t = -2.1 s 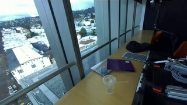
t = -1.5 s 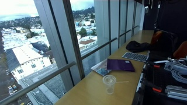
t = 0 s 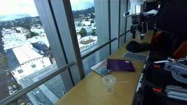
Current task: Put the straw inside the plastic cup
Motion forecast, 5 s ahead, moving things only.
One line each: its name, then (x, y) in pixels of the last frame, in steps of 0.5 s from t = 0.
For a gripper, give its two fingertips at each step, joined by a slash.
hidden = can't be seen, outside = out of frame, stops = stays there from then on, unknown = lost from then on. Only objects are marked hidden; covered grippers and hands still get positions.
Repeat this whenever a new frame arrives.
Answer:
clear plastic straw: (118, 82) (118, 82) (118, 82) (118, 82) (118, 82) (118, 82) (117, 79) (118, 74) (121, 67) (120, 57) (116, 50)
gripper: (134, 39)/(142, 39) (125, 48)/(130, 51) (119, 62)/(125, 66) (116, 70)/(120, 75) (115, 77)/(119, 83) (115, 80)/(117, 83) (114, 79)/(114, 79) (114, 76)/(114, 76) (117, 66)/(117, 66) (121, 60)/(121, 60) (114, 47)/(114, 47)

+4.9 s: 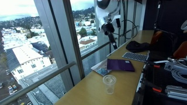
clear plastic straw: (116, 49) (114, 53) (113, 56) (117, 60) (120, 63) (120, 65) (118, 67) (117, 68) (117, 69) (117, 71) (117, 74)
gripper: (117, 49)/(117, 49) (111, 53)/(111, 53) (110, 59)/(110, 59) (117, 63)/(117, 63) (120, 66)/(120, 66) (119, 68)/(119, 68) (116, 68)/(116, 68) (116, 69)/(116, 69) (117, 71)/(116, 71) (116, 72)/(116, 72) (115, 74)/(115, 74)

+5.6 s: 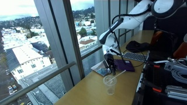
gripper: (115, 75)/(112, 74) (118, 66)/(111, 62) (129, 50)/(126, 44) (137, 50)/(138, 47) (135, 58)/(133, 60) (129, 59)/(128, 60) (125, 61)/(129, 63) (120, 61)/(128, 62) (117, 61)/(128, 62) (111, 61)/(122, 62) (114, 65)/(127, 66)

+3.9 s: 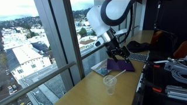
clear plastic straw: (116, 76) (116, 76) (116, 76) (116, 76) (116, 76) (116, 76) (115, 77) (112, 80) (110, 81) stops
gripper: (117, 61)/(128, 62) (113, 61)/(124, 62) (112, 65)/(125, 66) (119, 65)/(133, 64) (118, 66)/(132, 64) (117, 71)/(130, 68) (114, 74)/(127, 71) (105, 72)/(117, 69) (96, 65)/(108, 64) stops

